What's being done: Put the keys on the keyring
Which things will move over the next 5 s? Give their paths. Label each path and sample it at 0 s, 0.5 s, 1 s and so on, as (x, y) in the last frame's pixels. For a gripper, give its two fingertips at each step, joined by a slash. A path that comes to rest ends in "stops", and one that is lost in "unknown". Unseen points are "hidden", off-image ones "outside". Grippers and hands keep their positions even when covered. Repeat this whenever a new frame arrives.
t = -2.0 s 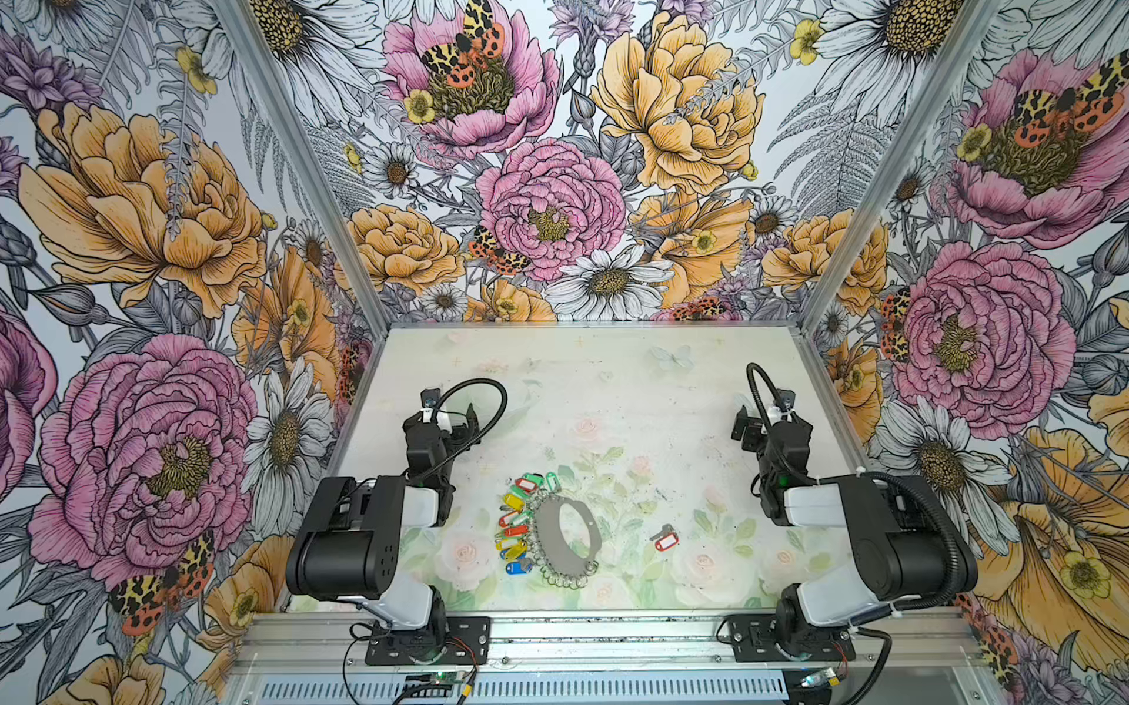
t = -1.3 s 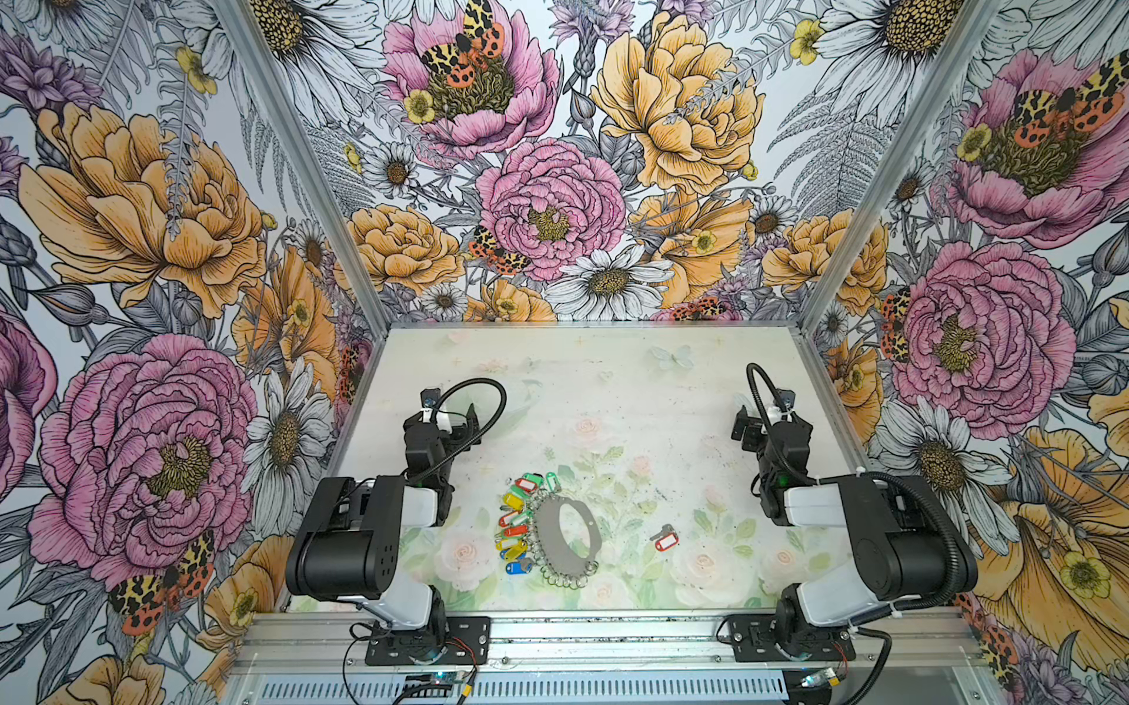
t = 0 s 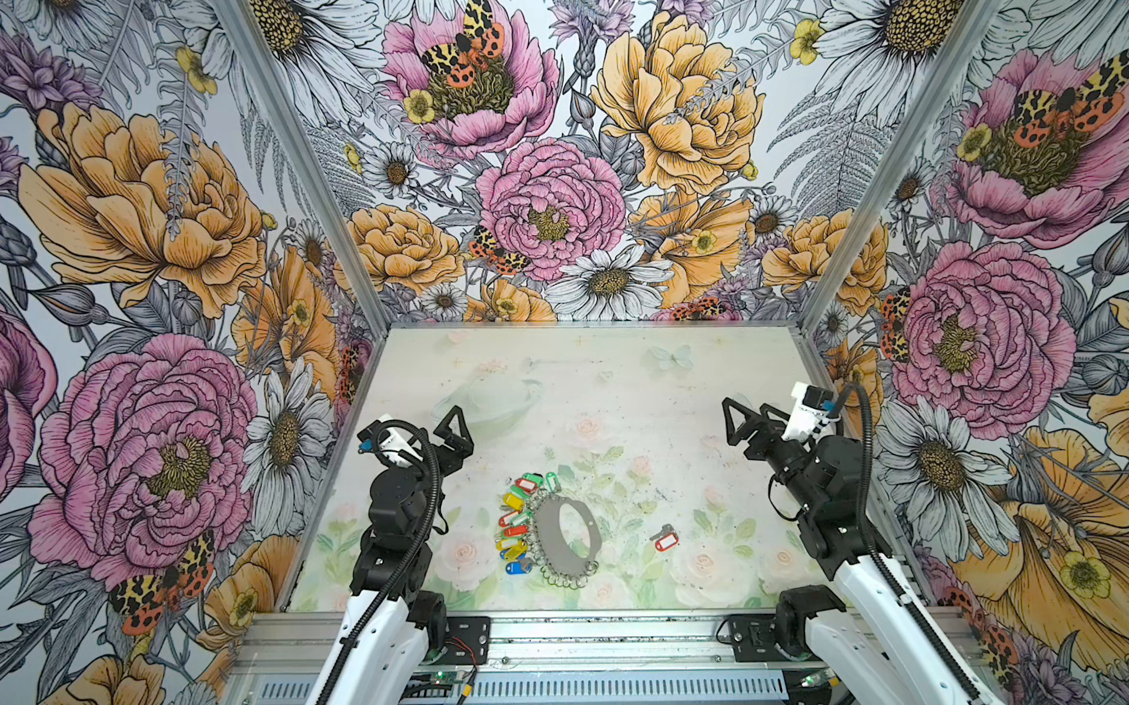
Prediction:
metal keyring plate with colored tags: (552, 532) (552, 532) (552, 532) (554, 527) (558, 476) stops
robot's left gripper: (426, 430)/(459, 410) (537, 488)/(578, 479) (571, 514)/(615, 509) (562, 487)/(604, 477) (548, 443)/(587, 432) (538, 461)/(580, 452) (524, 462)/(565, 451) (526, 460)/(566, 449) (524, 461)/(564, 450) stops
robot's right gripper: (726, 400)/(761, 407) (693, 439)/(723, 453) (684, 438)/(716, 451) (685, 443)/(717, 456) (657, 455)/(691, 463) (635, 477)/(664, 481) (655, 517)/(680, 518) (677, 533)/(690, 533) (683, 527)/(693, 527) (682, 513)/(693, 513) (668, 496)/(680, 494)

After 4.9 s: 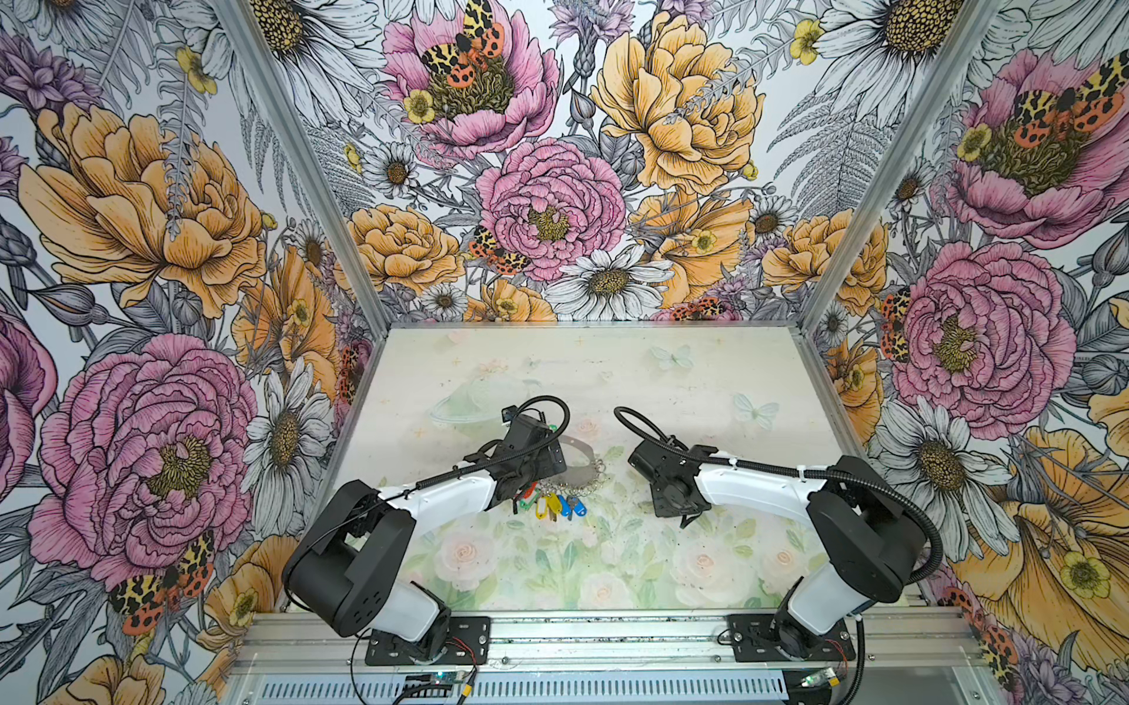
robot's left gripper: (518, 465)/(558, 453) (509, 458)/(549, 444) (495, 465)/(535, 450) (474, 461)/(515, 445) (464, 464)/(505, 447) stops
robot's right gripper: (673, 502)/(683, 500) (646, 453)/(657, 451) (620, 445)/(633, 442) (581, 481)/(588, 480) (580, 486)/(585, 486) (581, 490)/(587, 489) (577, 486)/(583, 485) stops

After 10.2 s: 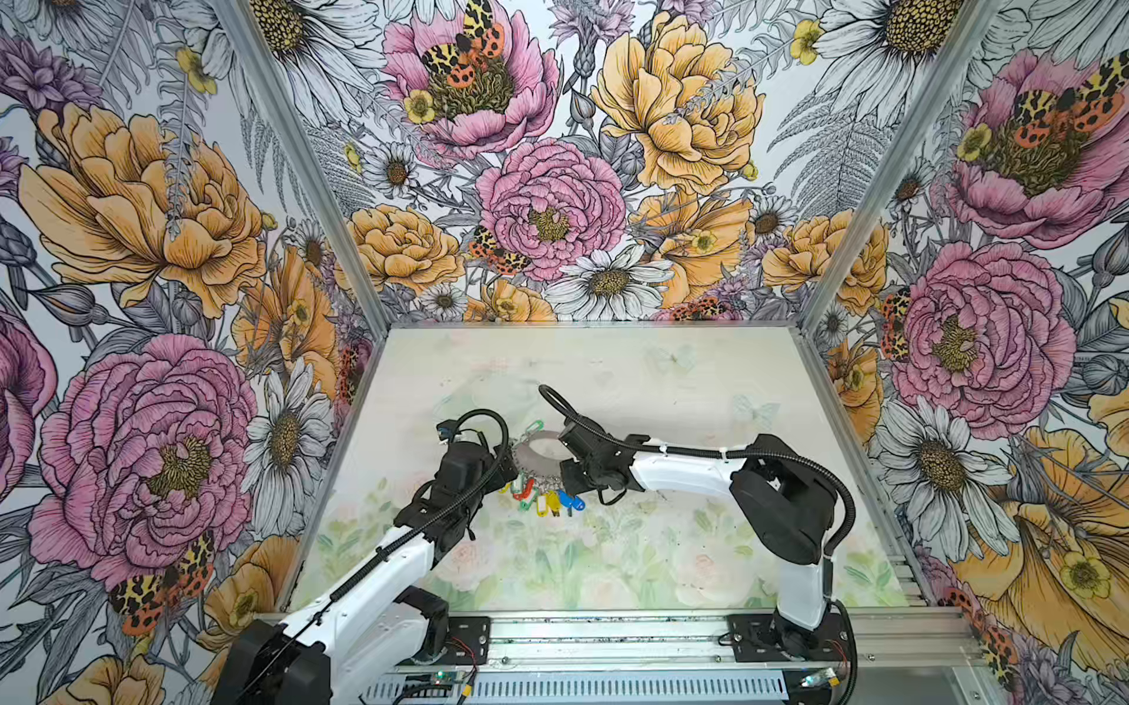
metal keyring plate with colored tags: (545, 467) (545, 467) (550, 467) (565, 471) (581, 485) (591, 480) (589, 490) (594, 502) stops
robot's left gripper: (467, 466)/(507, 449) (467, 466)/(507, 449) (469, 467)/(510, 451) (506, 443)/(546, 440) (531, 440)/(562, 452) (560, 458)/(580, 477) (576, 468)/(585, 481) (587, 485)/(594, 496) (601, 485)/(606, 494) stops
robot's right gripper: (568, 476)/(572, 475) (570, 478)/(572, 477) (575, 462)/(576, 462) (586, 449)/(587, 449) (590, 448)/(591, 447) (594, 451)/(594, 451) (593, 464)/(593, 463) (598, 476)/(598, 476) (613, 474)/(613, 473) stops

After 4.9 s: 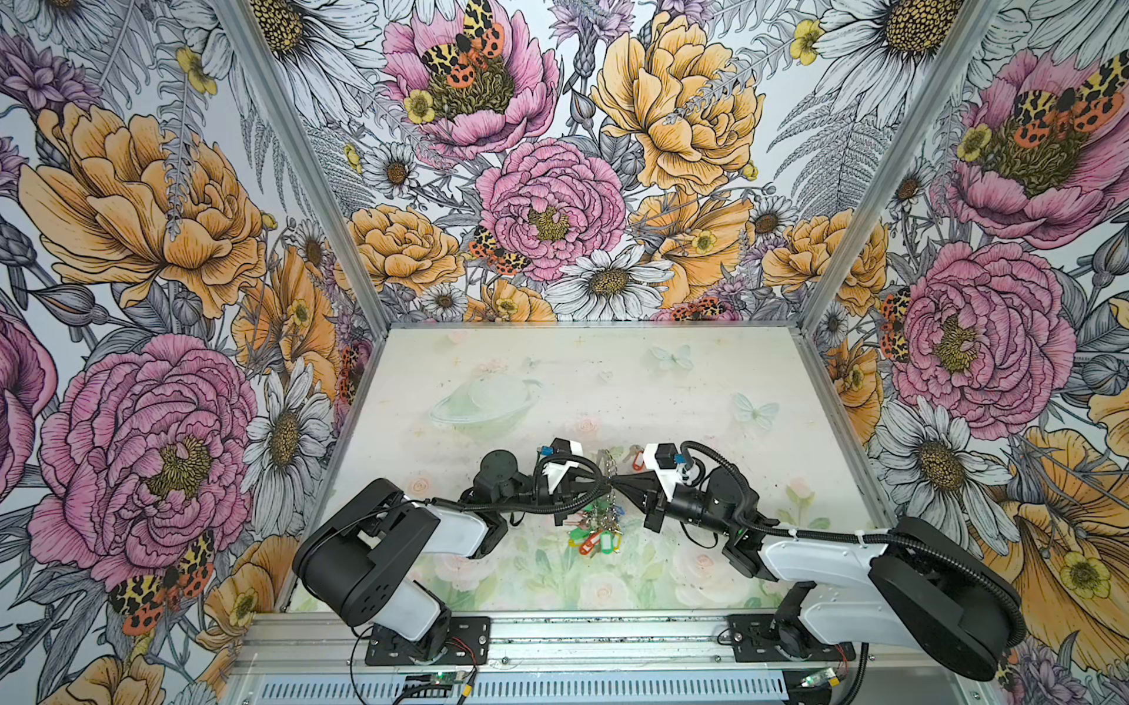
robot's left gripper: (609, 482)/(611, 489) (609, 483)/(609, 485) (609, 482)/(609, 483) (611, 489)/(611, 490) (607, 497)/(607, 498) stops
robot's right gripper: (611, 480)/(612, 480) (612, 480)/(612, 479) (611, 479)/(612, 478) (619, 487)/(626, 474) (620, 496)/(623, 486) (616, 506)/(618, 499) (612, 510)/(614, 502) (609, 507)/(610, 505) stops

